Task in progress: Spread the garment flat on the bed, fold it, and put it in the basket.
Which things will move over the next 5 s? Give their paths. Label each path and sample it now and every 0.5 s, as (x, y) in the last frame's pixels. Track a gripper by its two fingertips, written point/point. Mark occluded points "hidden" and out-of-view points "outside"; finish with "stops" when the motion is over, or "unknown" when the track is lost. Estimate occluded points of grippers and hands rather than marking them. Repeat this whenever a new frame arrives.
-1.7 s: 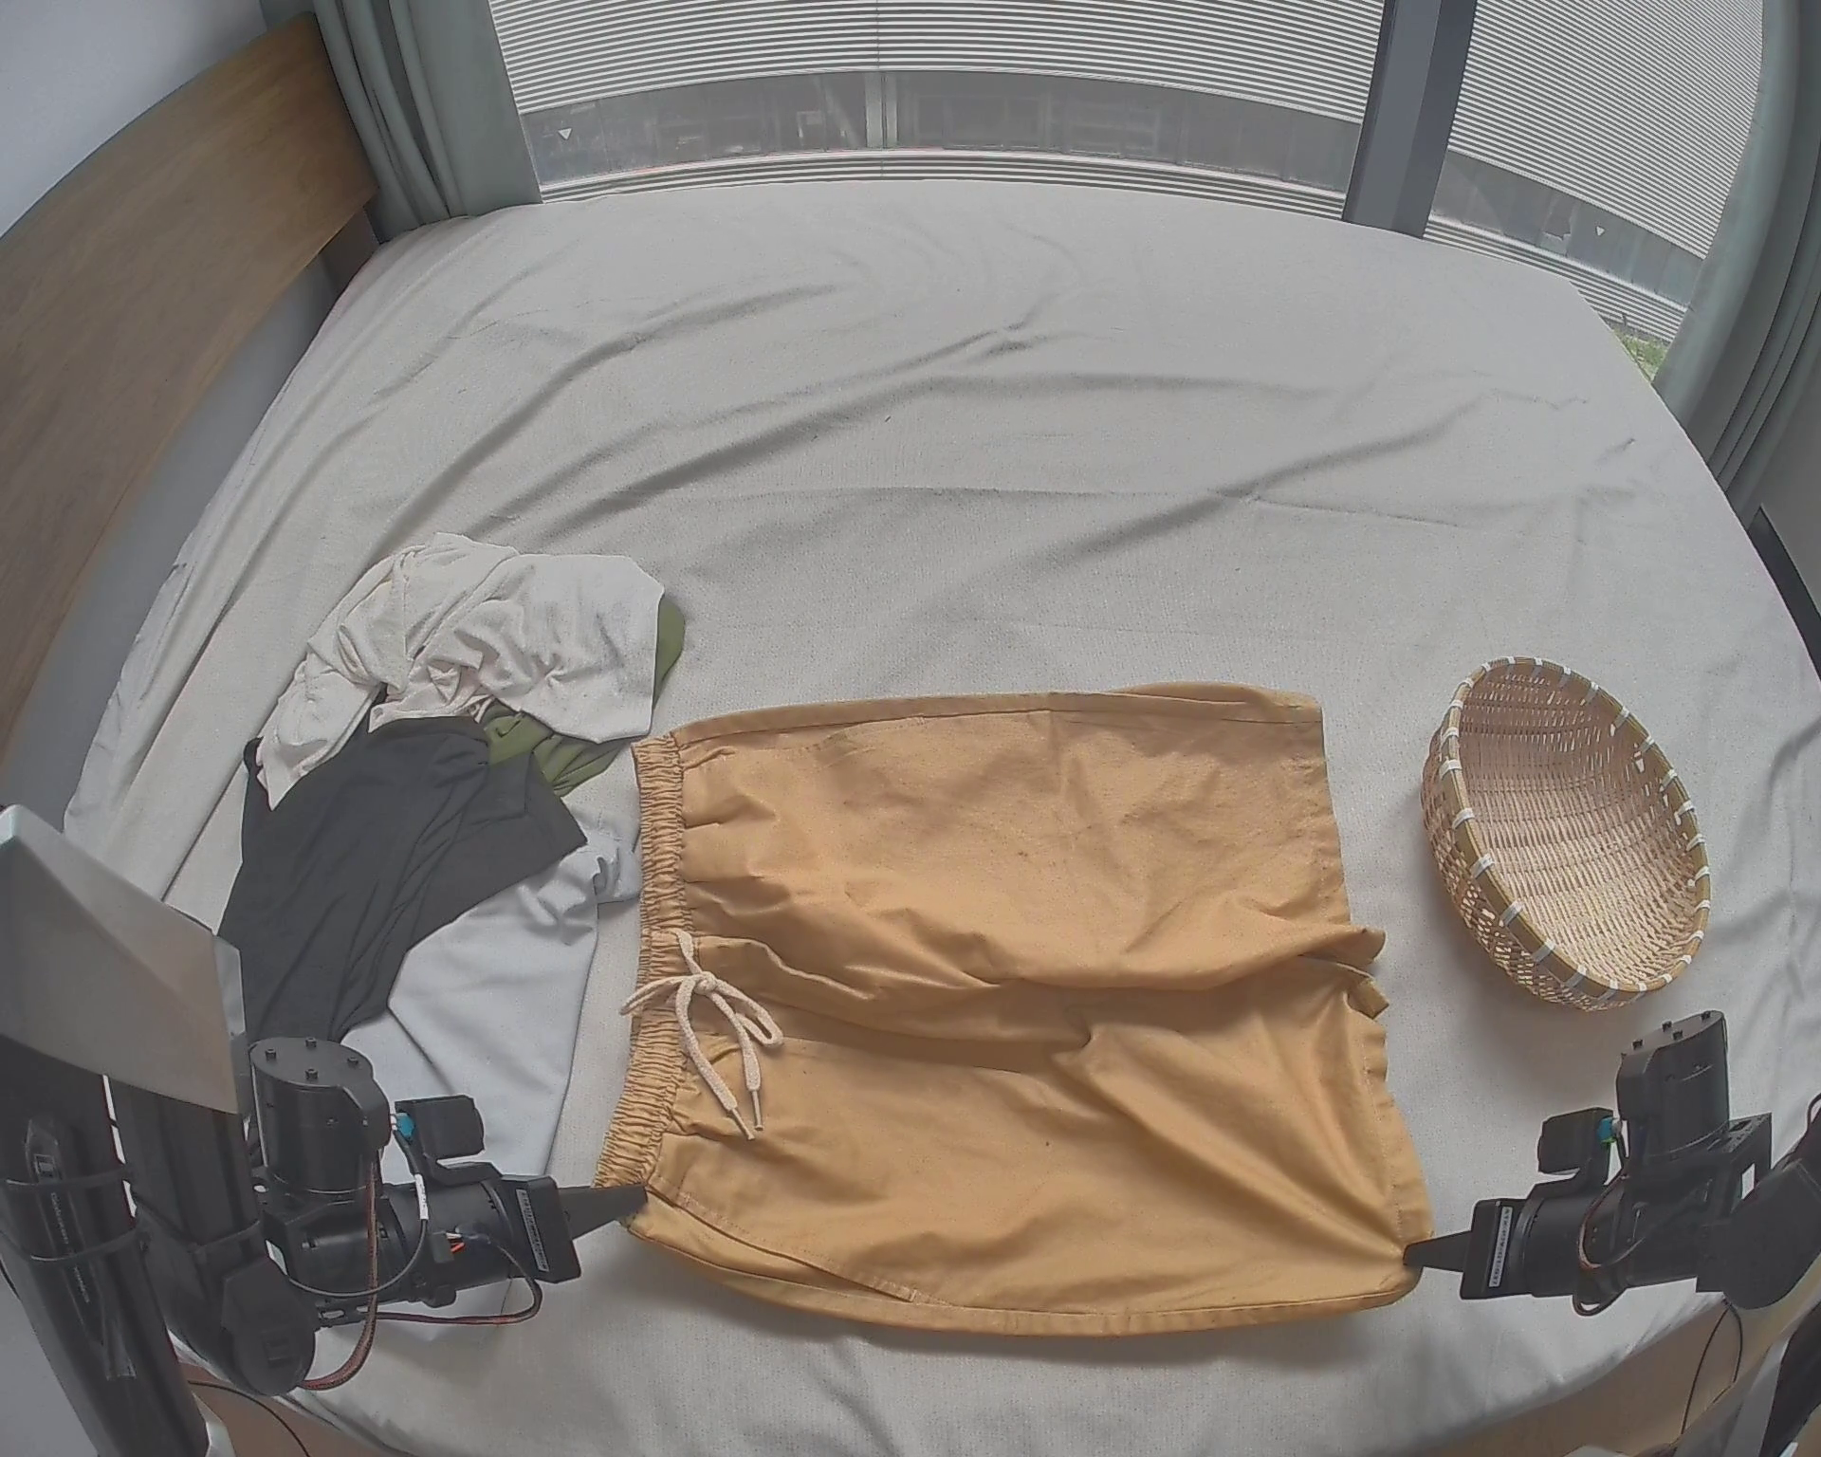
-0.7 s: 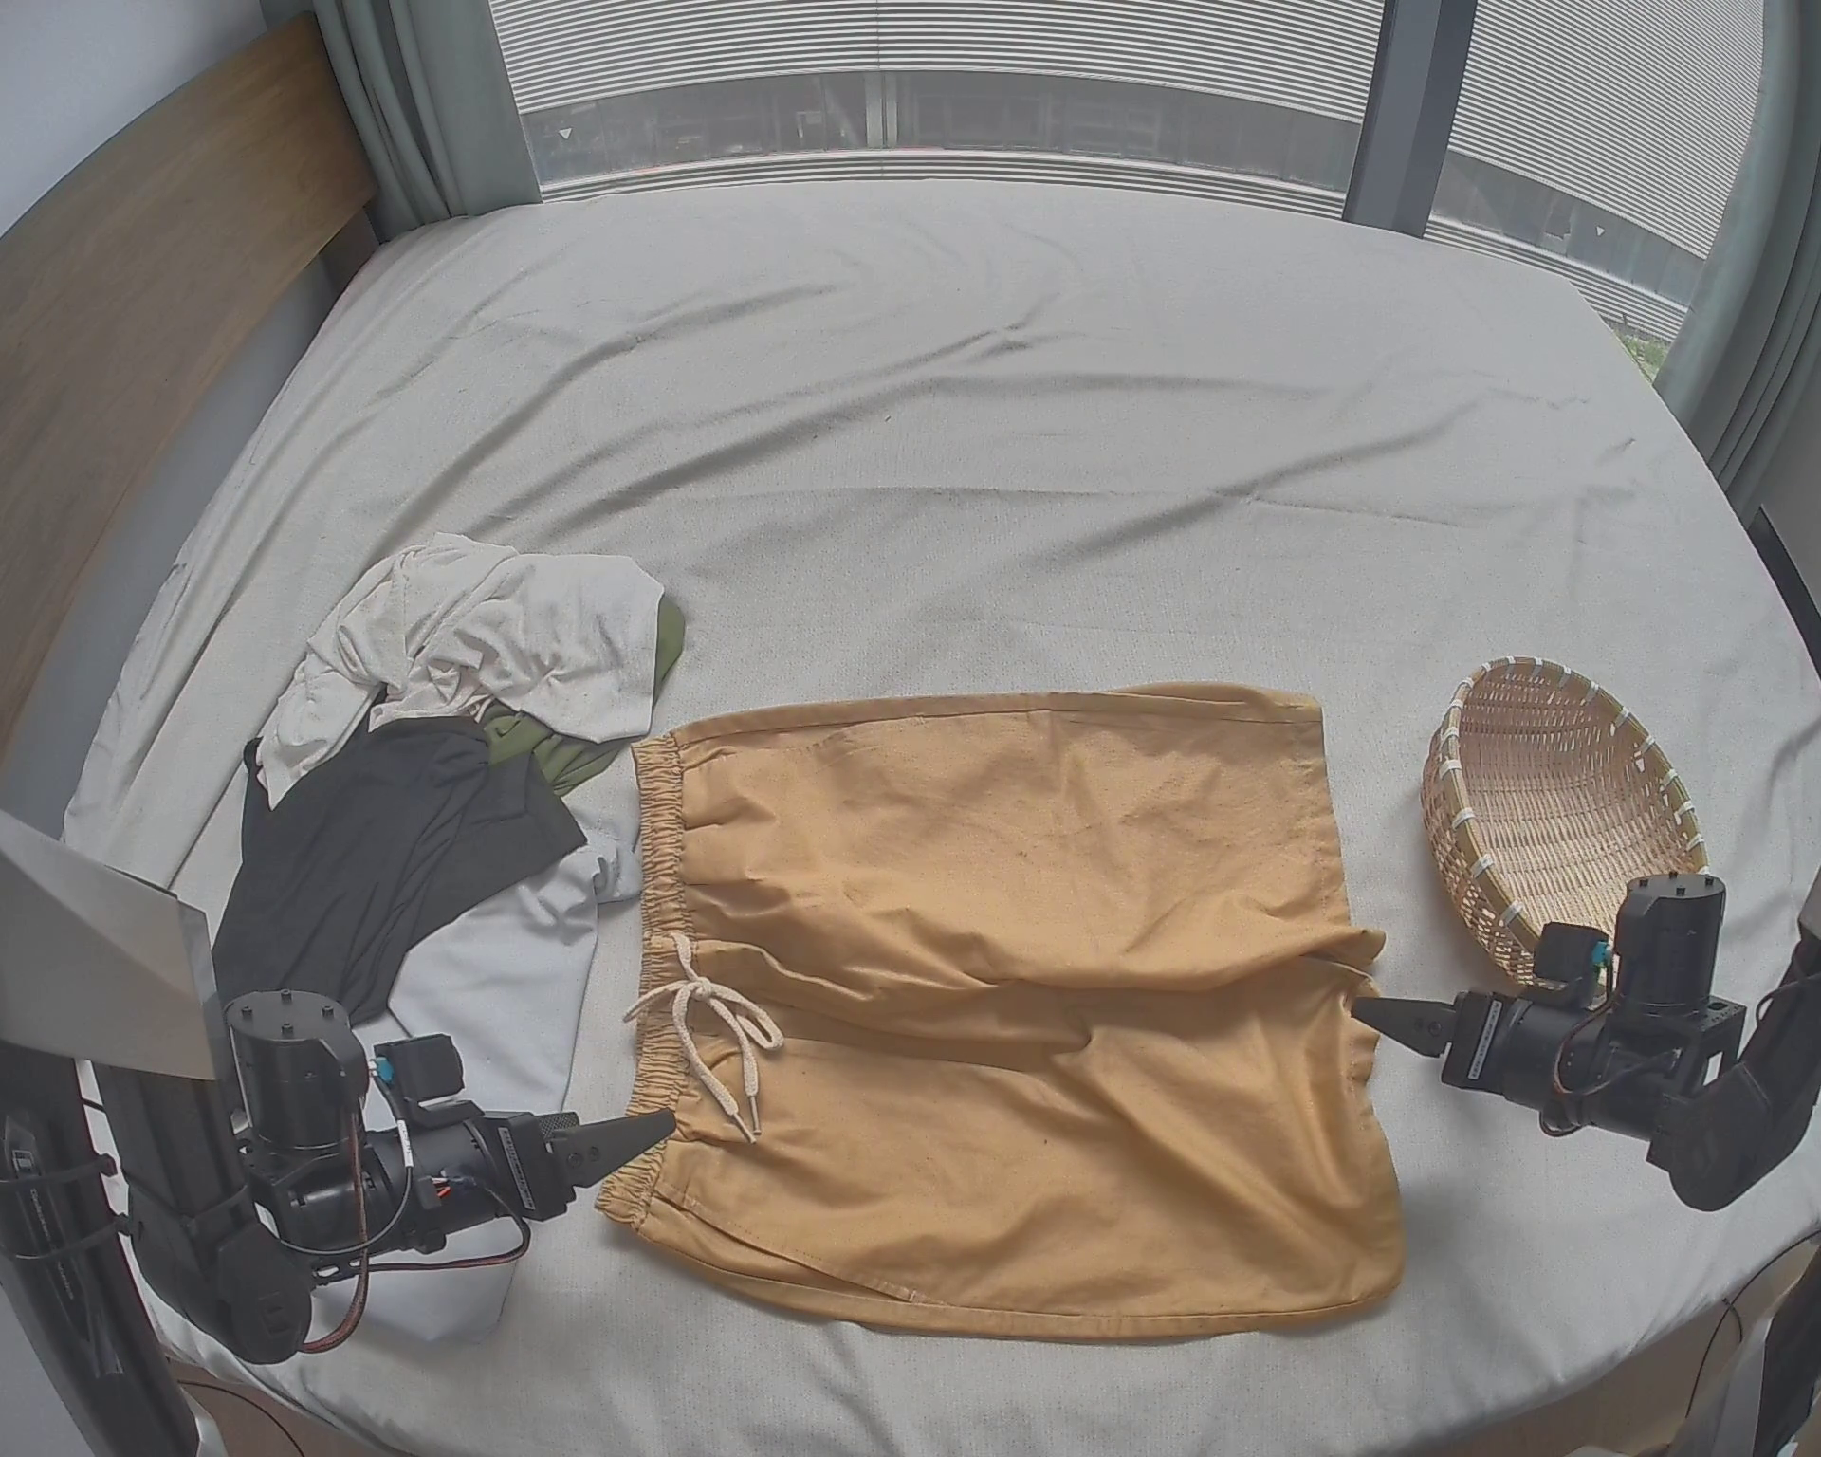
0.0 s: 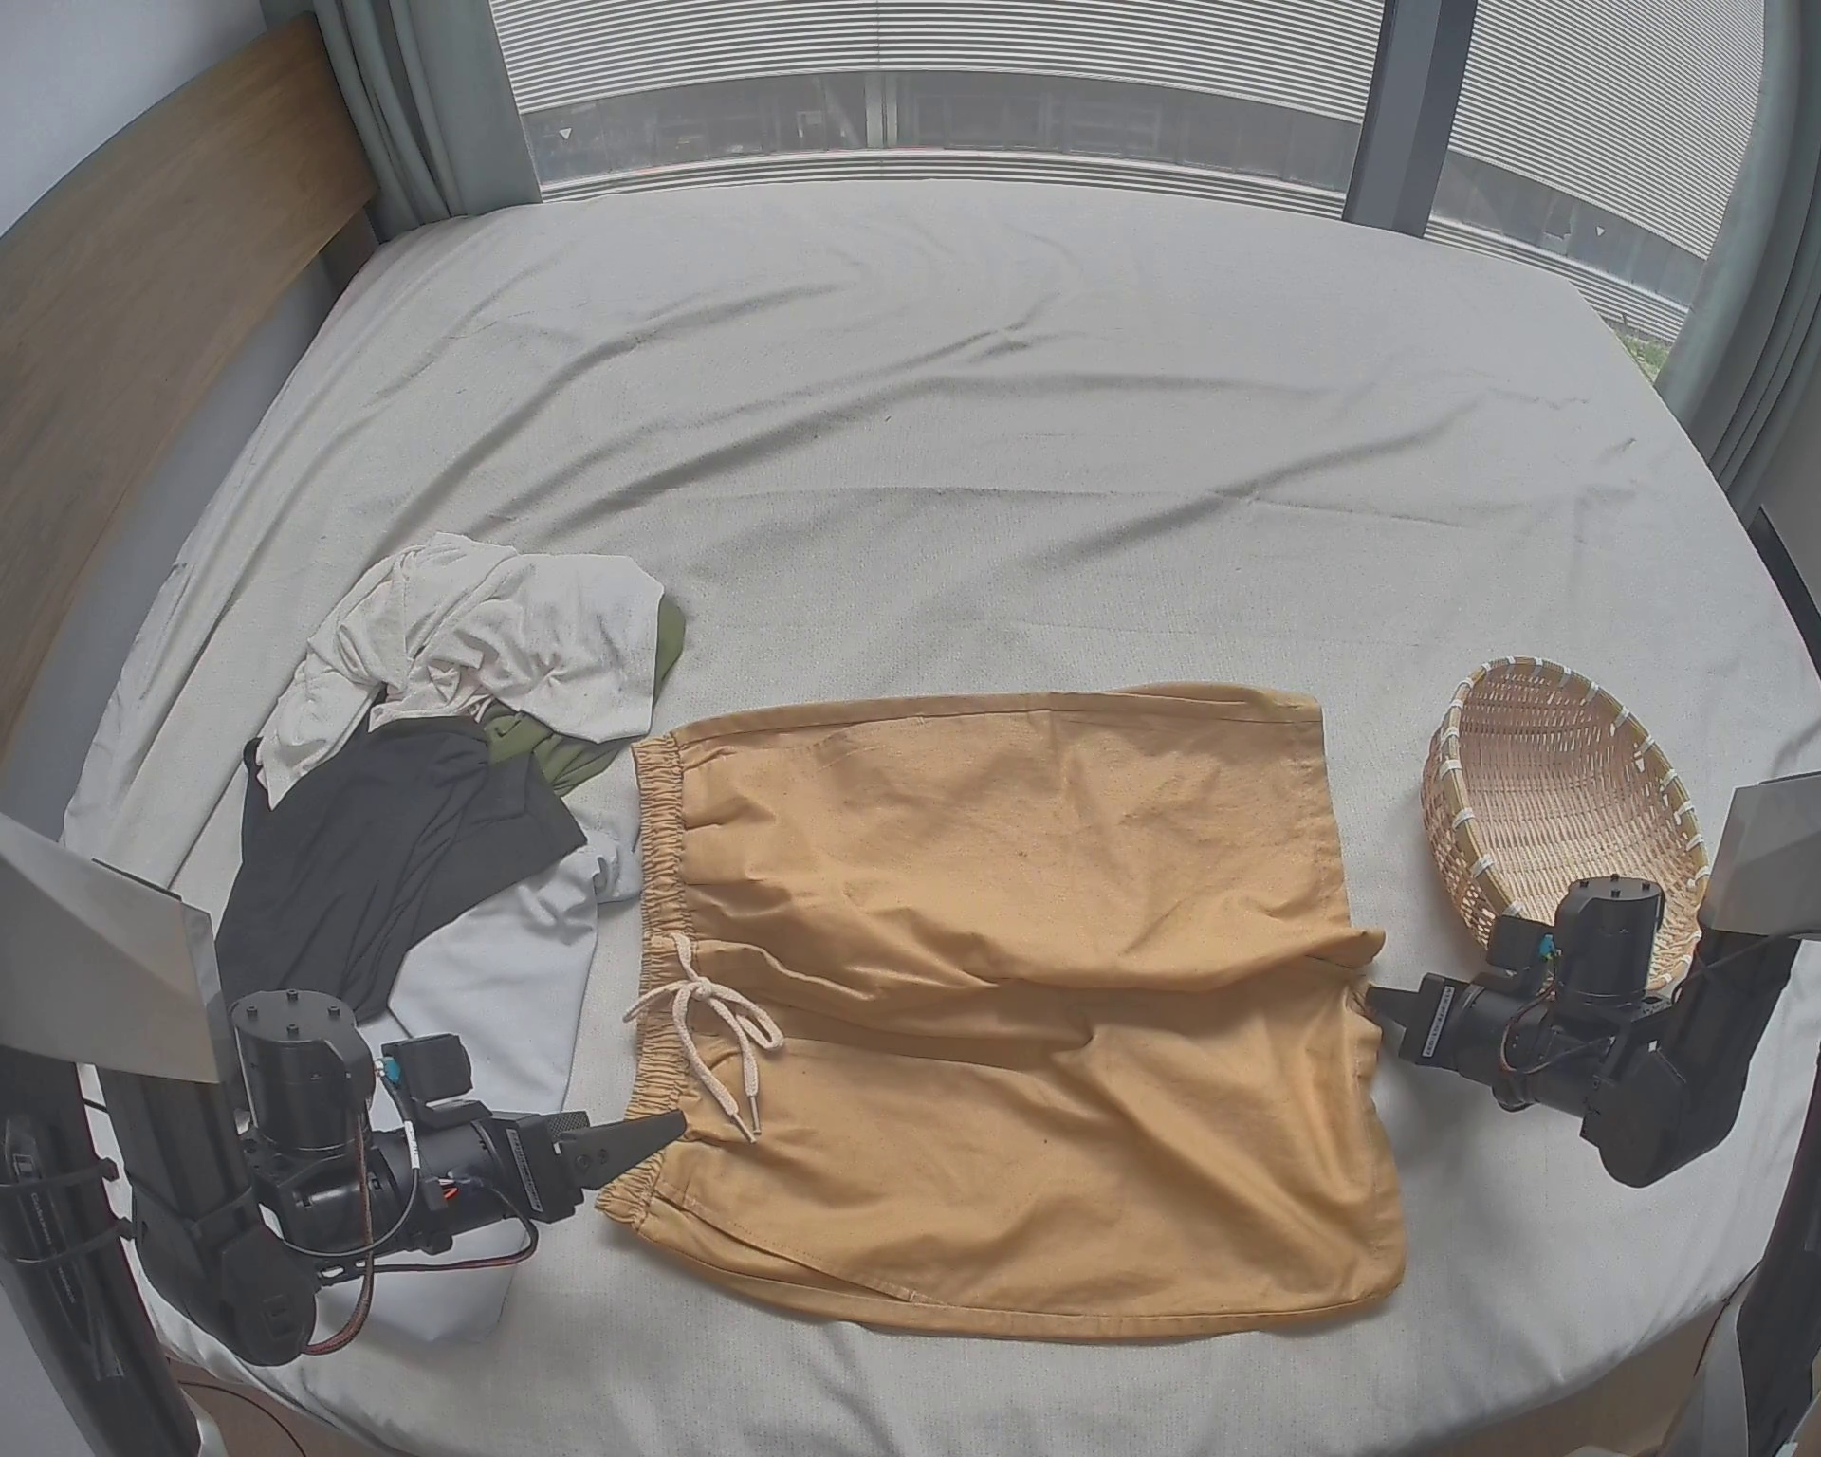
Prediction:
robot's left gripper: (585, 1118)/(678, 1123) (586, 1122)/(680, 1128) (579, 1144)/(673, 1149) (586, 1185)/(679, 1184) (599, 1201)/(692, 1197) (641, 1181)/(648, 1180) (641, 1183)/(649, 1182) (640, 1182)/(647, 1182) (634, 1178)/(642, 1178) (617, 1166)/(624, 1166) (602, 1212)/(610, 1212)
robot's right gripper: (1375, 984)/(1379, 985) (1378, 932)/(1383, 933) (1356, 955)/(1410, 966) (1369, 1038)/(1453, 1043) (1375, 1059)/(1458, 1061) (1360, 1136)/(1445, 1133) (1322, 1252)/(1412, 1240) (1308, 1251)/(1397, 1243) (1370, 1248)/(1374, 1248) (1377, 1260)/(1382, 1260) (1378, 1313)/(1382, 1311)

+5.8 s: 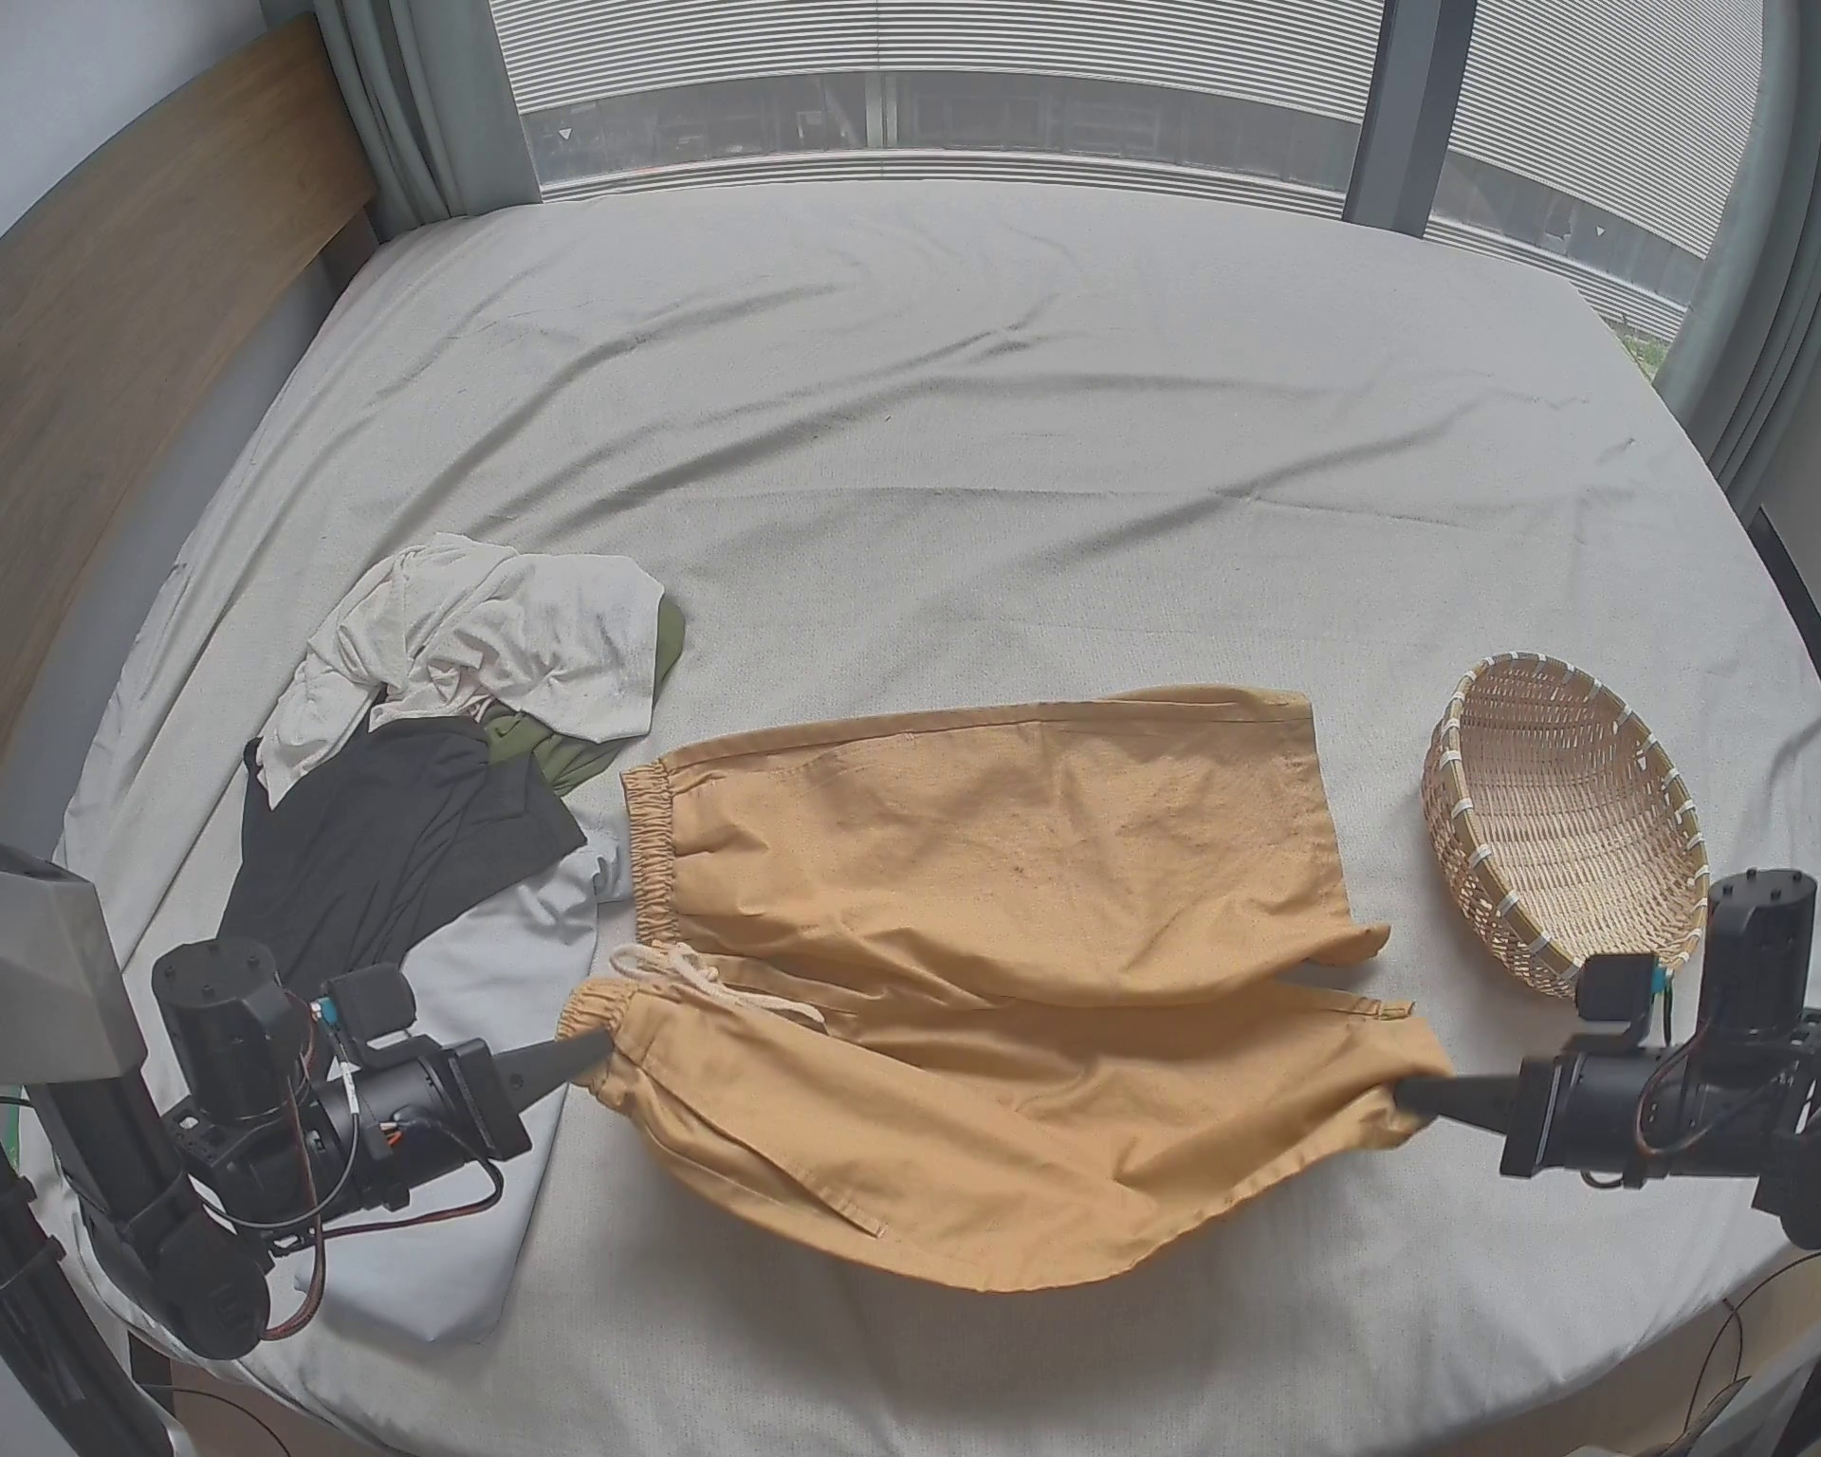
tan drawstring shorts: (1007, 970) (1007, 934) (1007, 898) (1007, 862) (1014, 853) (1014, 848) (1012, 844) (1007, 842) (1001, 849) stops
robot's left gripper: (599, 1028)/(605, 1027) (589, 951)/(594, 948) (548, 906)/(552, 903) (544, 896)/(549, 892) (541, 883)/(545, 878) (543, 862)/(547, 858) (553, 813)/(557, 807) (561, 782)/(566, 776) (576, 791)/(585, 780) (526, 774)/(579, 690) (538, 790)/(592, 707)
robot's right gripper: (1401, 1064)/(1404, 1064) (1407, 962)/(1409, 962) (1437, 862)/(1439, 863) (1465, 790)/(1466, 792) (1483, 757)/(1484, 759) (1469, 726)/(1471, 729) (1423, 683)/(1425, 686) (1391, 663)/(1393, 666) (1380, 660)/(1382, 663) (1347, 604)/(1392, 661) (1339, 645)/(1385, 702)

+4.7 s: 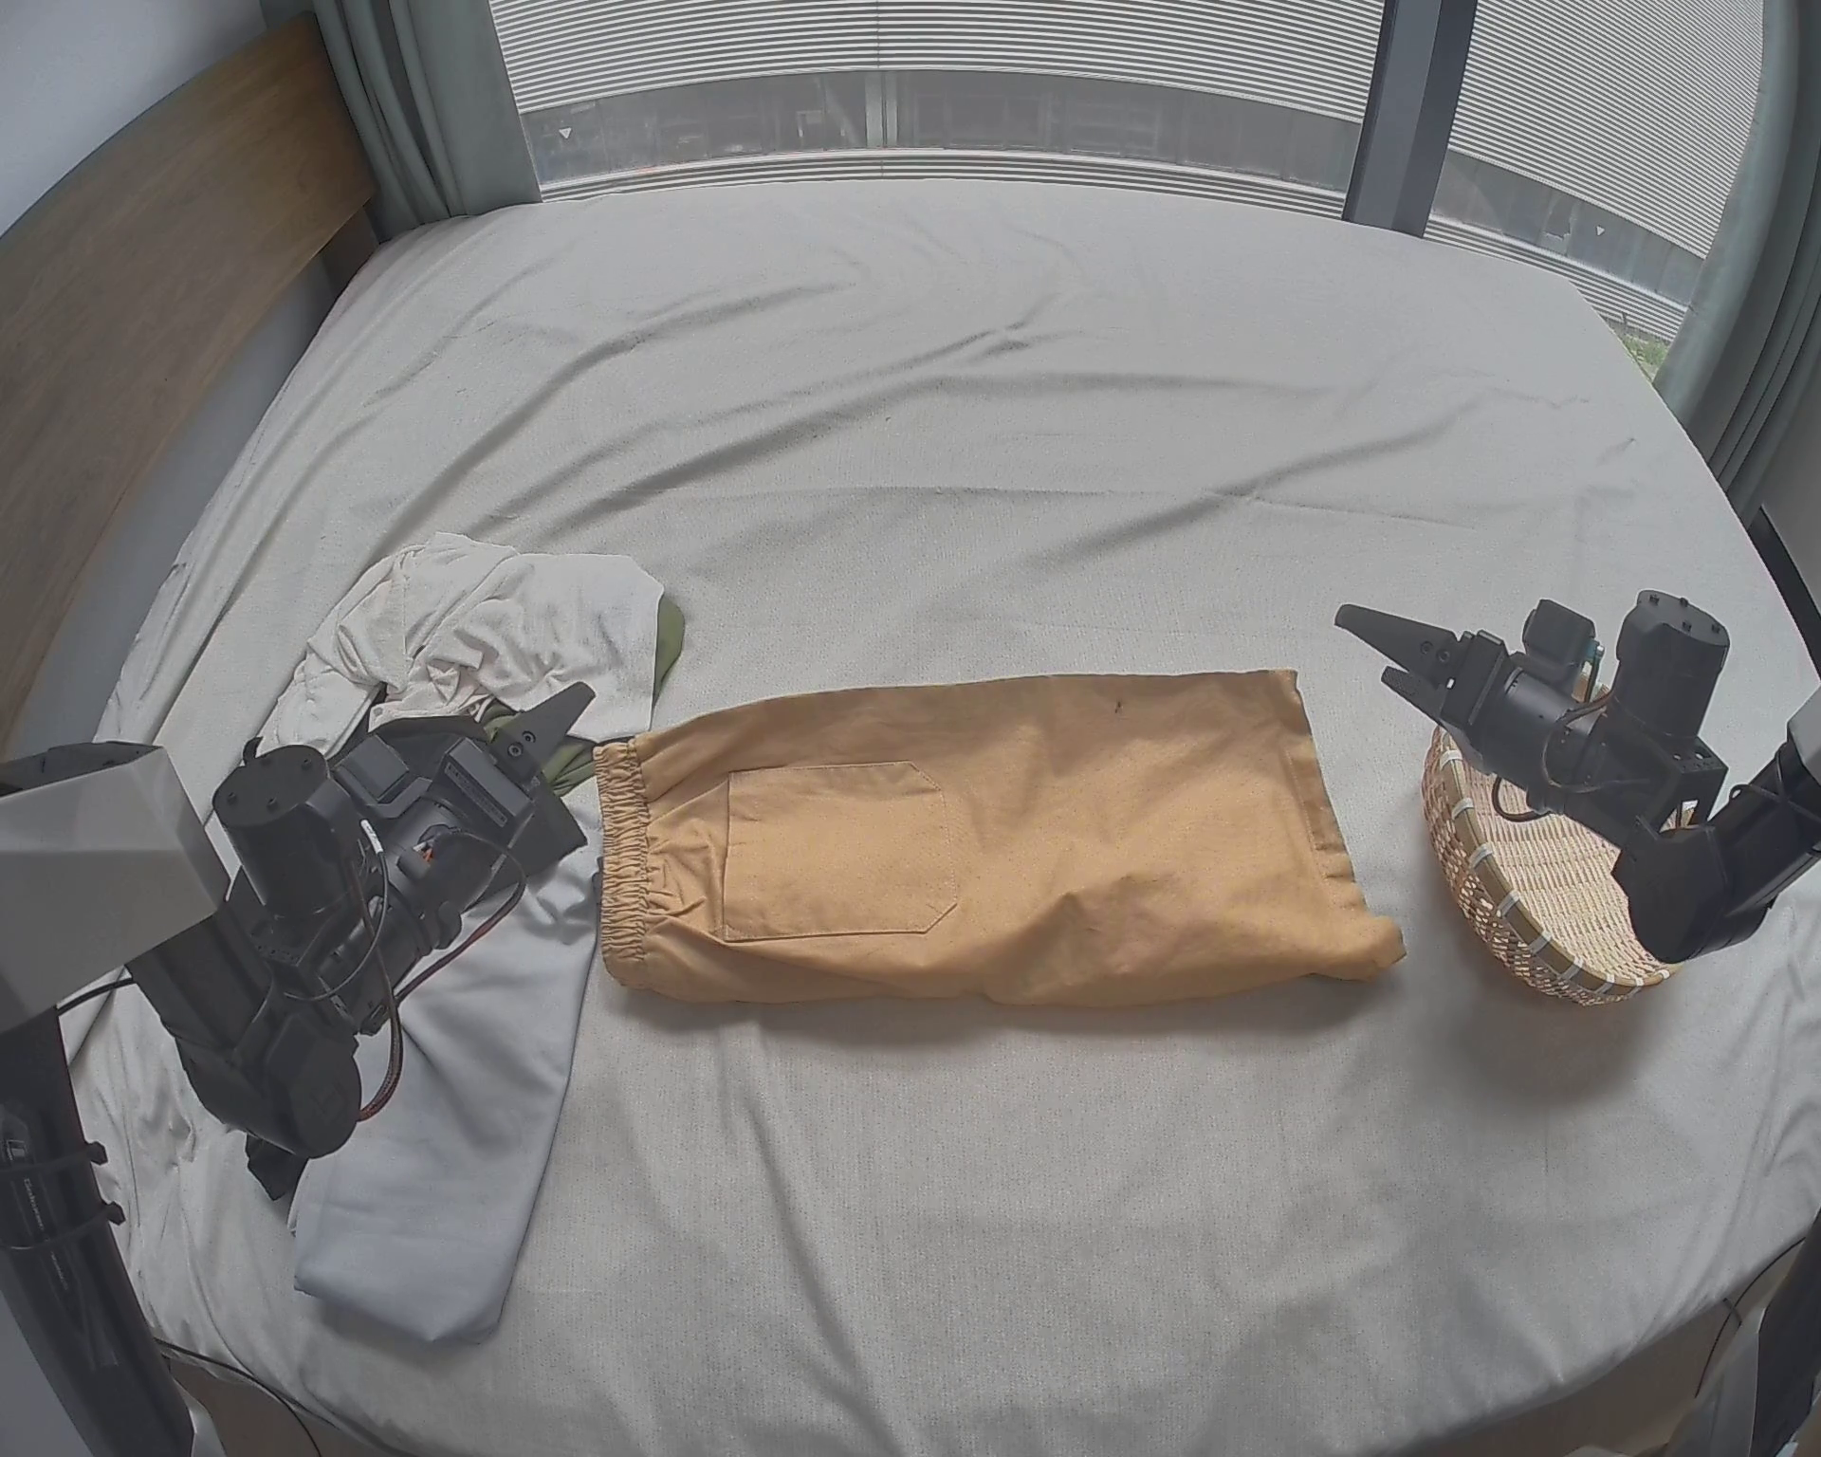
tan drawstring shorts: (993, 845) (993, 845) (993, 845) (993, 845) (993, 845) (993, 845) (993, 845) (993, 870) (1050, 927) (1071, 953) (1075, 962)
robot's left gripper: (531, 779)/(585, 695) (557, 814)/(612, 733) (569, 856)/(629, 788) (571, 857)/(630, 789) (572, 859)/(632, 792) (571, 864)/(632, 798) (571, 863)/(631, 796) (571, 863)/(631, 796) (577, 878)/(638, 812) (608, 937)/(674, 875) (621, 954)/(688, 894)
robot's right gripper: (1345, 609)/(1390, 666) (1334, 705)/(1381, 761) (1325, 859)/(1379, 908) (1277, 937)/(1347, 982) (1261, 948)/(1333, 995) (1250, 889)/(1322, 945) (1260, 865)/(1307, 903) (1280, 946)/(1286, 949) (1363, 1017)/(1368, 1020) (1374, 1037)/(1385, 1041) (1372, 1015)/(1450, 1047)

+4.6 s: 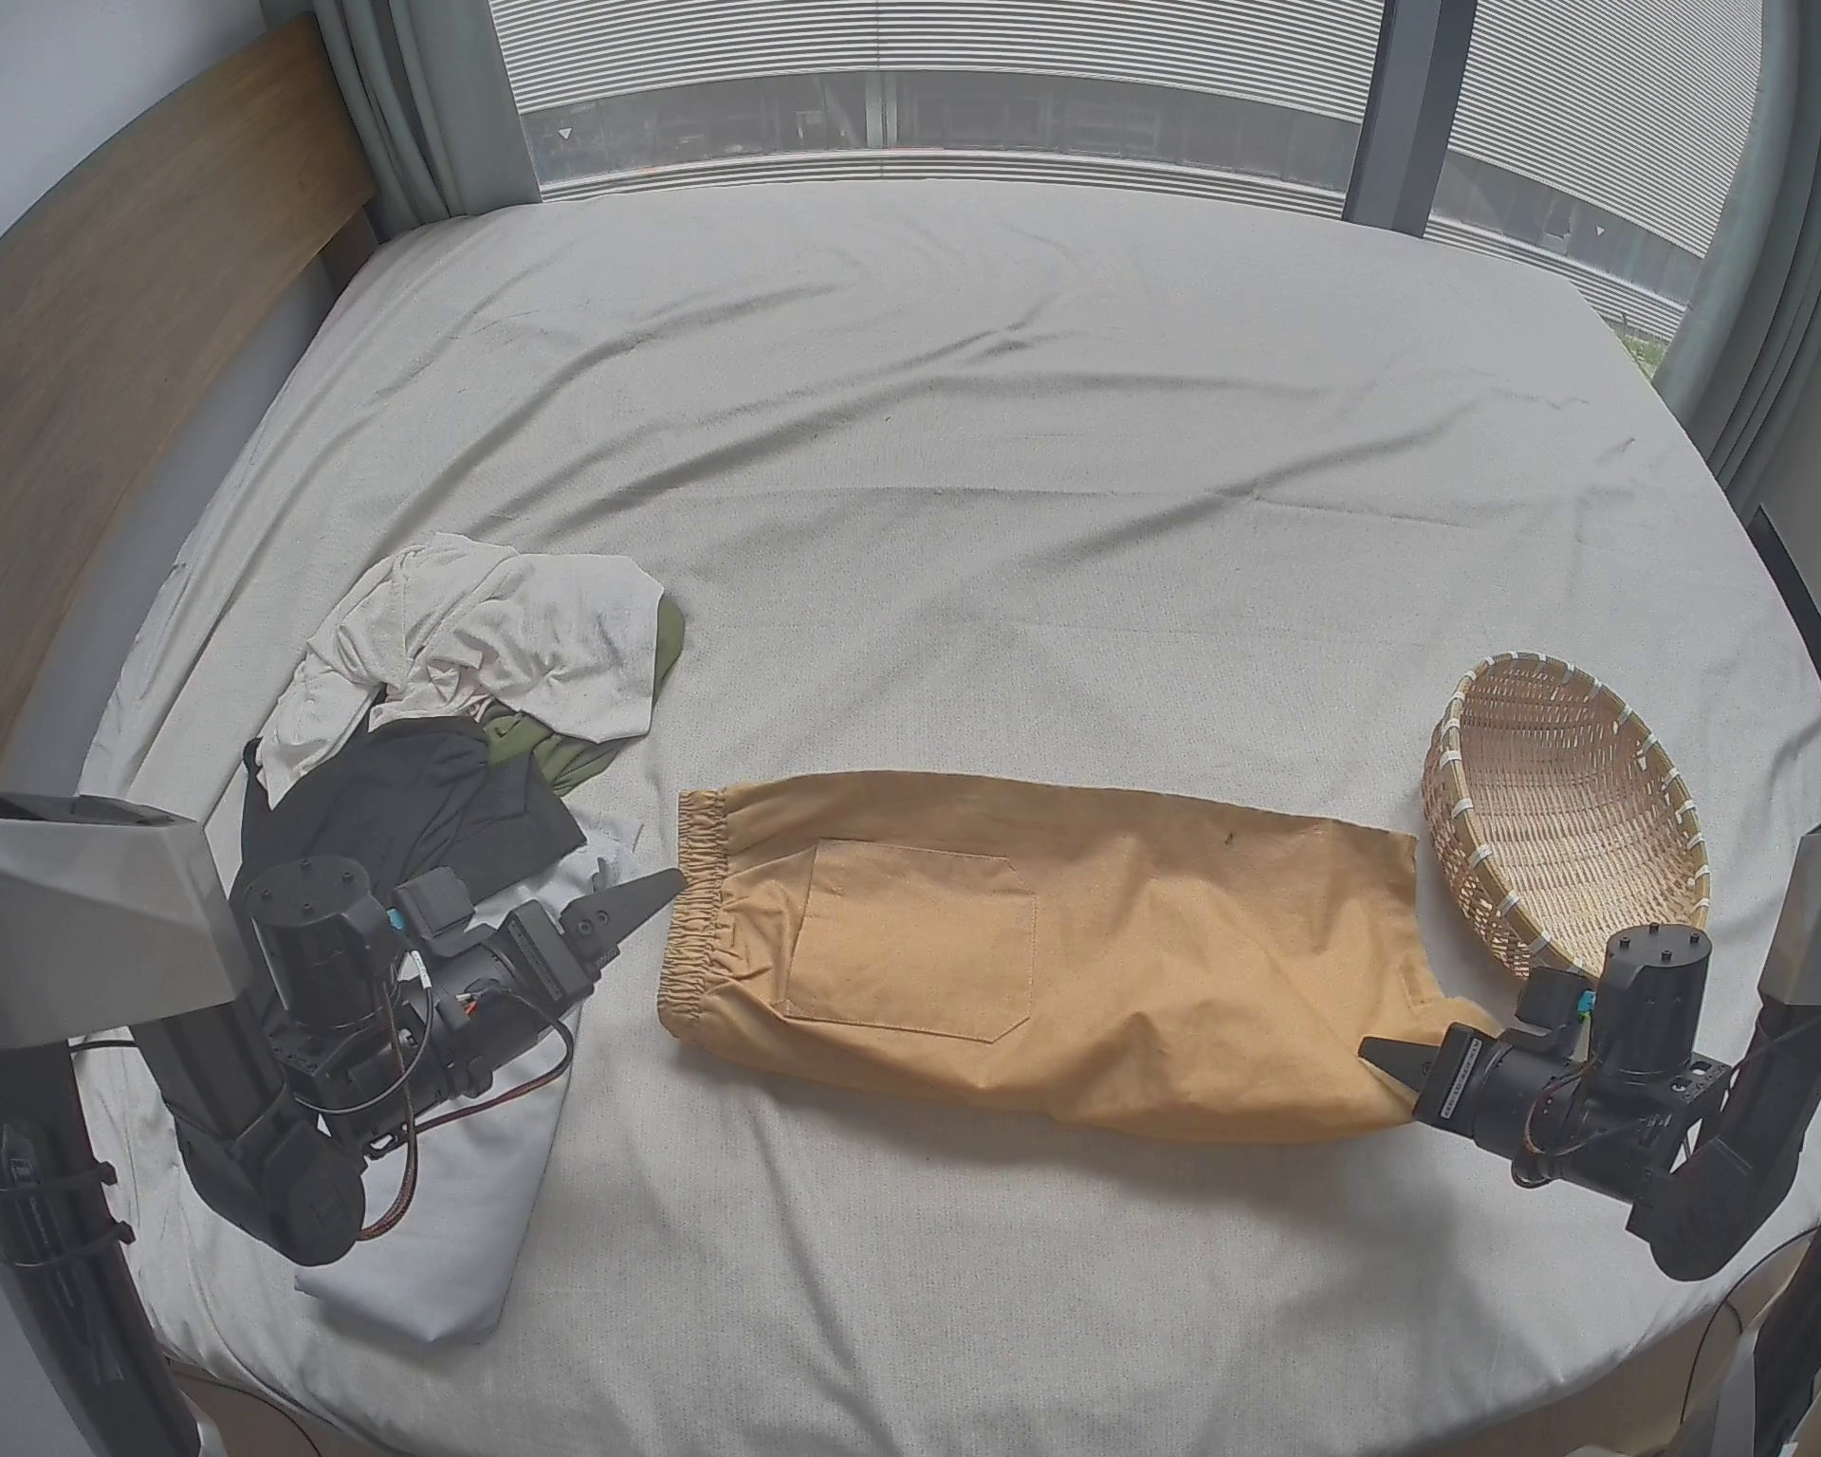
tan drawstring shorts: (1073, 956) (1075, 963) (1075, 965) (1075, 965) (1076, 964) (1079, 963) (1068, 965) (1002, 982) (937, 998) (928, 1002) (956, 999)
robot's left gripper: (614, 945)/(680, 884) (622, 956)/(690, 897) (638, 972)/(710, 917) (650, 1010)/(729, 963) (690, 1006)/(768, 956) (714, 971)/(784, 912) (735, 947)/(745, 937) (639, 982)/(650, 971) (555, 977)/(564, 966) (545, 962)/(554, 951) (665, 934)/(676, 926)
robot's right gripper: (1362, 1036)/(1395, 1050) (1395, 992)/(1468, 1025) (1461, 781)/(1506, 822) (1338, 683)/(1382, 726) (1380, 649)/(1415, 692) (1392, 645)/(1424, 688) (1391, 654)/(1423, 697) (1384, 669)/(1417, 709) (1374, 683)/(1408, 722) stops

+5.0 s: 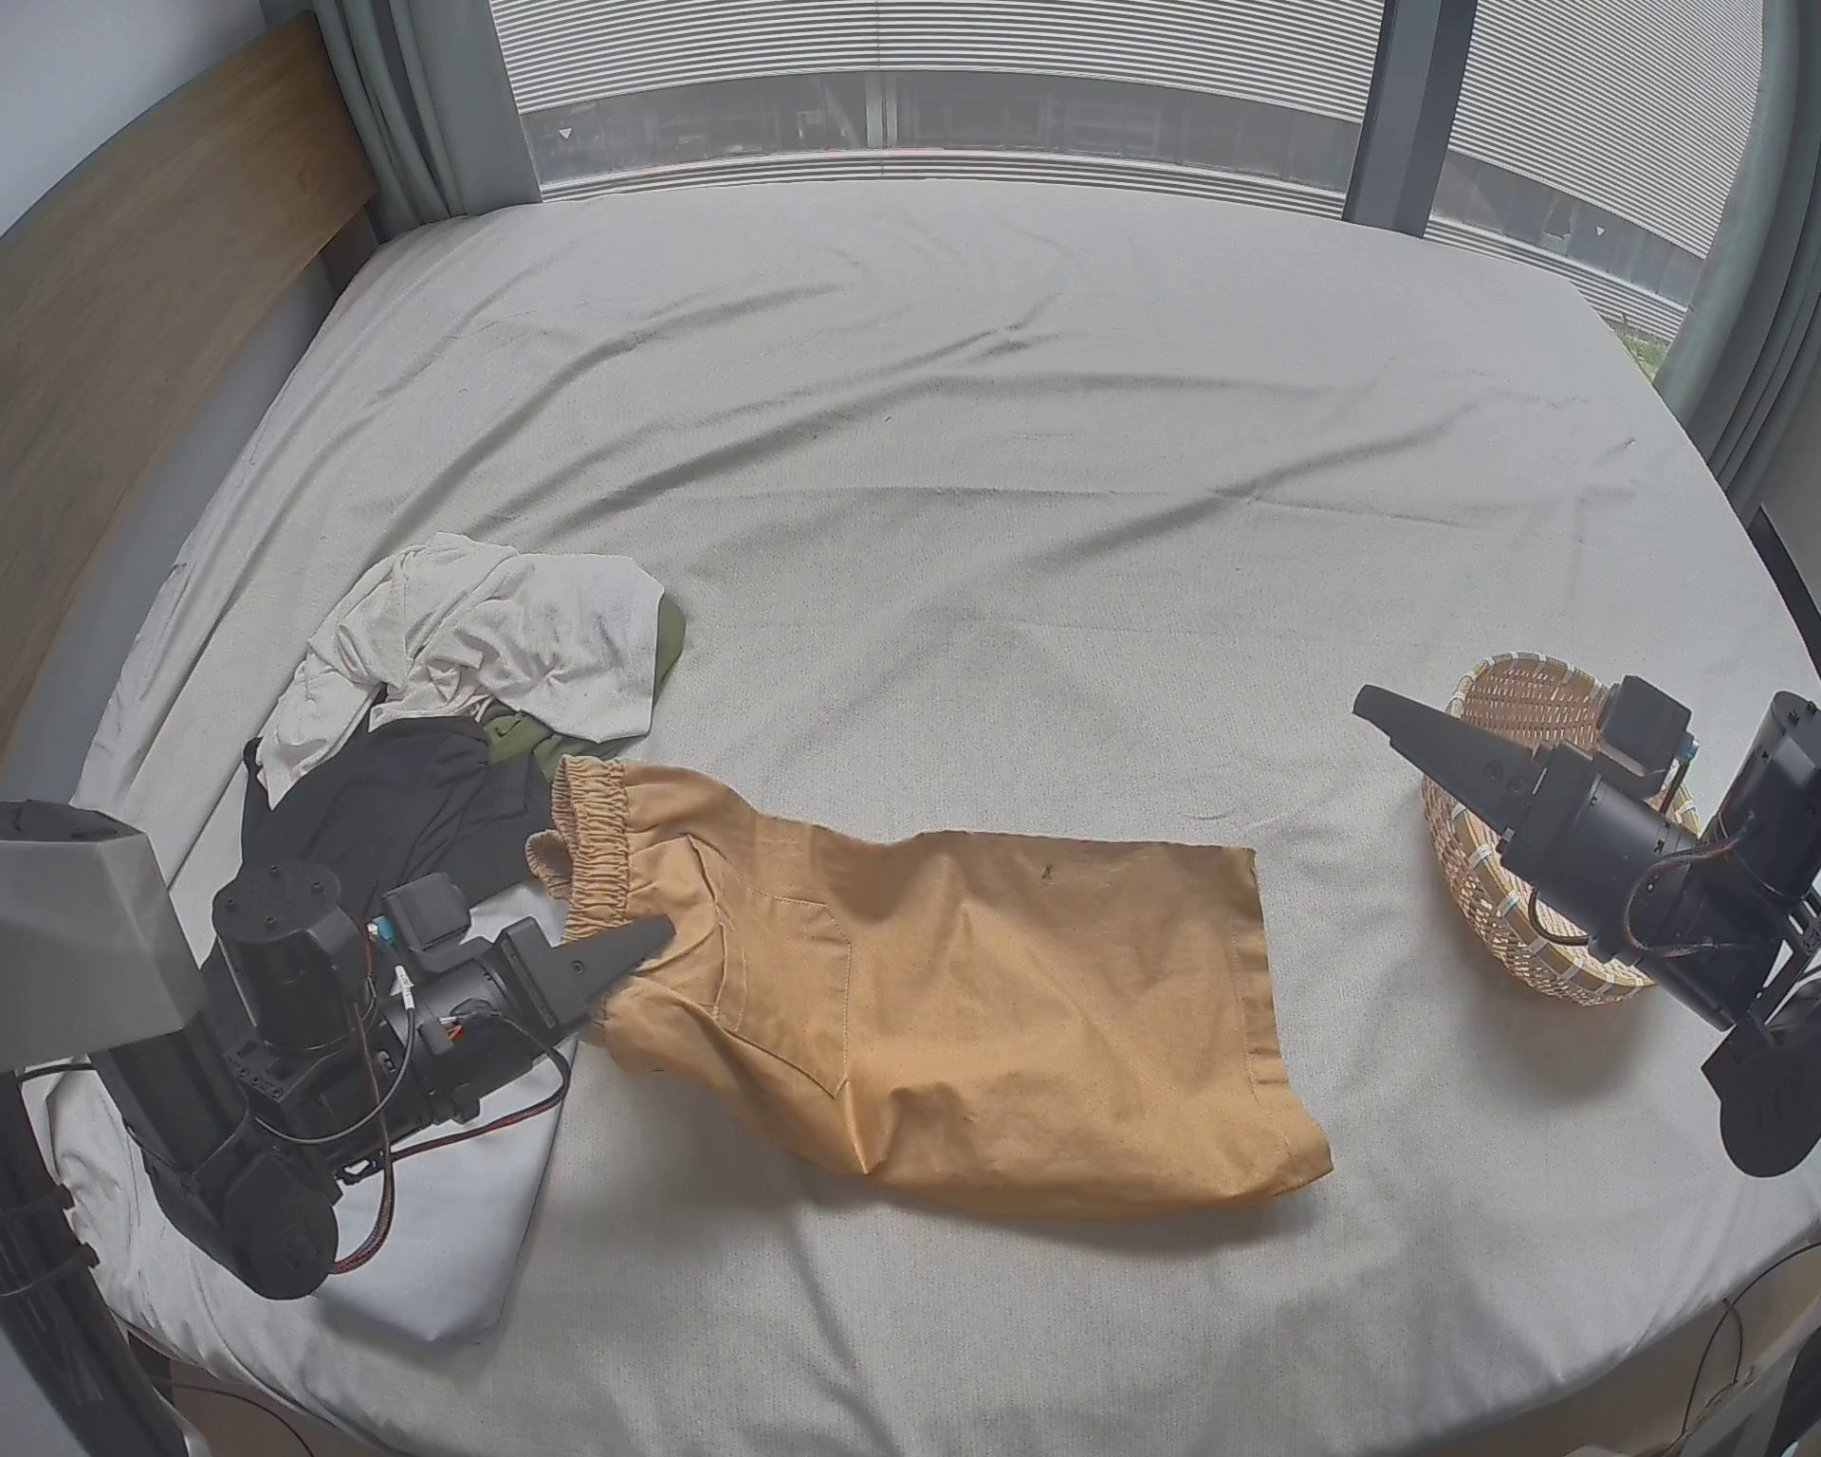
tan drawstring shorts: (956, 999) (993, 990) (1047, 996) (1075, 1002) (1090, 1012) (1104, 1023) (1118, 1033) stops
robot's left gripper: (665, 934)/(676, 926) (792, 917)/(804, 910) (931, 931)/(946, 927) (1031, 956)/(1047, 953) (1141, 969)/(1158, 966) (1197, 1011)/(1215, 1009) (1190, 1019)/(1250, 1015) (1148, 983)/(1271, 968) (991, 880)/(1113, 849) (779, 790)/(879, 745) (765, 805)/(863, 762)
robot's right gripper: (1370, 688)/(1404, 725) (1374, 681)/(1407, 719) (1390, 653)/(1420, 693) (1392, 651)/(1421, 690) (1392, 649)/(1421, 689) (1397, 642)/(1423, 682) (1401, 637)/(1426, 677) (1399, 646)/(1424, 685) (1337, 738)/(1381, 763) (1226, 912)/(1296, 895) (1182, 932)/(1258, 914)

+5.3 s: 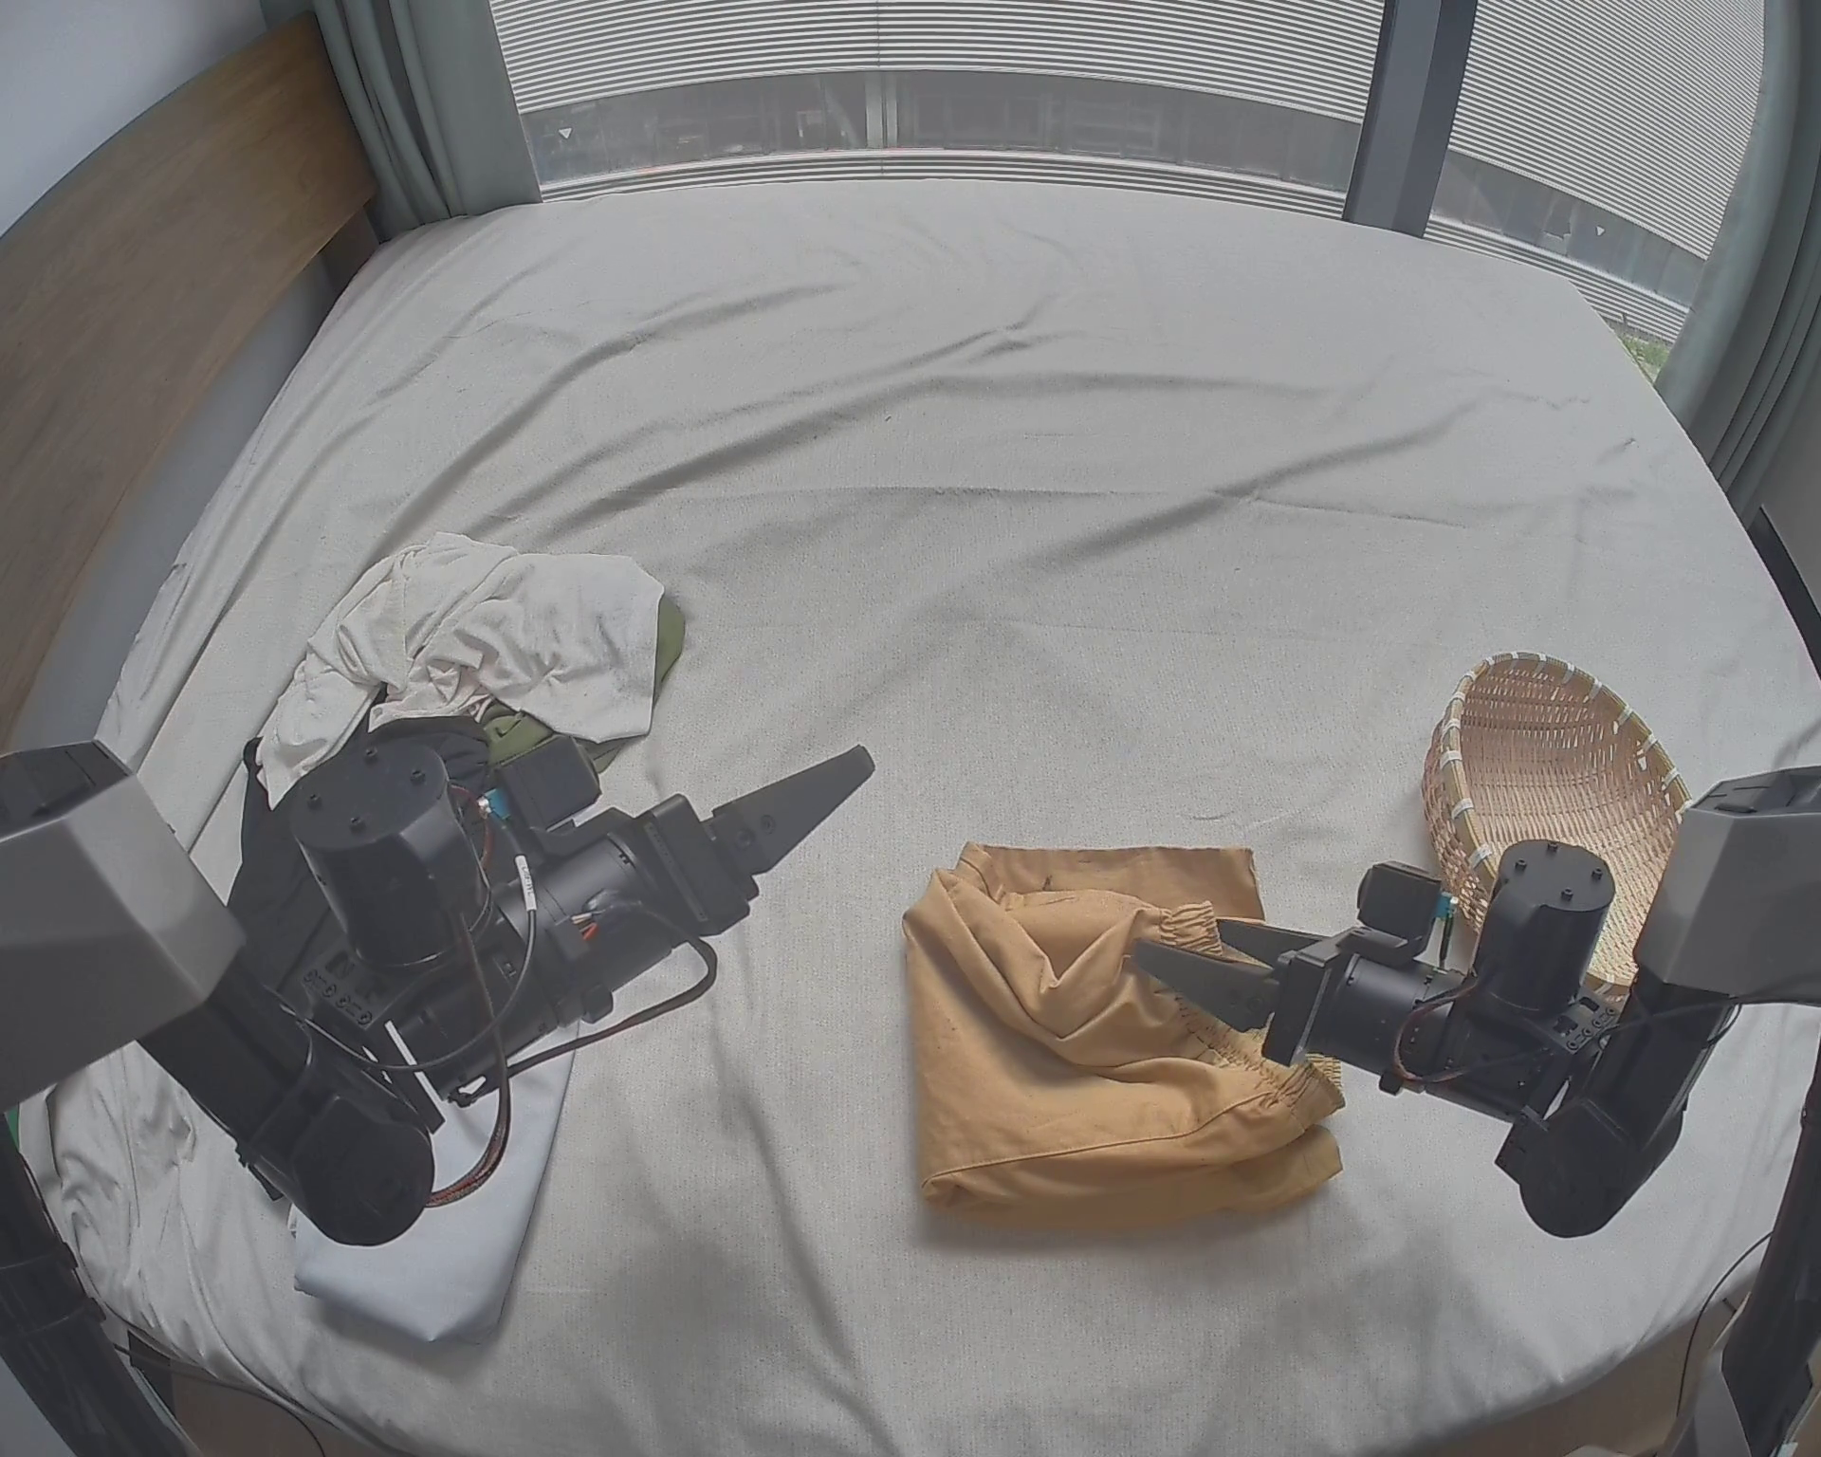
robot's left gripper: (765, 804)/(861, 763) (769, 810)/(864, 771) (771, 815)/(867, 777) (776, 823)/(871, 785) (777, 830)/(873, 794) (779, 838)/(876, 802) (778, 831)/(875, 796) (776, 829)/(872, 794) stops
robot's right gripper: (1140, 937)/(1219, 918) (1183, 933)/(1188, 931) (1256, 906)/(1261, 905) (1334, 903)/(1339, 904) (1337, 920)/(1343, 921) (1316, 901)/(1412, 916) (1333, 1029)/(1431, 1033) (1277, 1104)/(1362, 1128) (1222, 1108)/(1305, 1134) (1194, 1111)/(1274, 1142) (1220, 1115)/(1236, 1121)

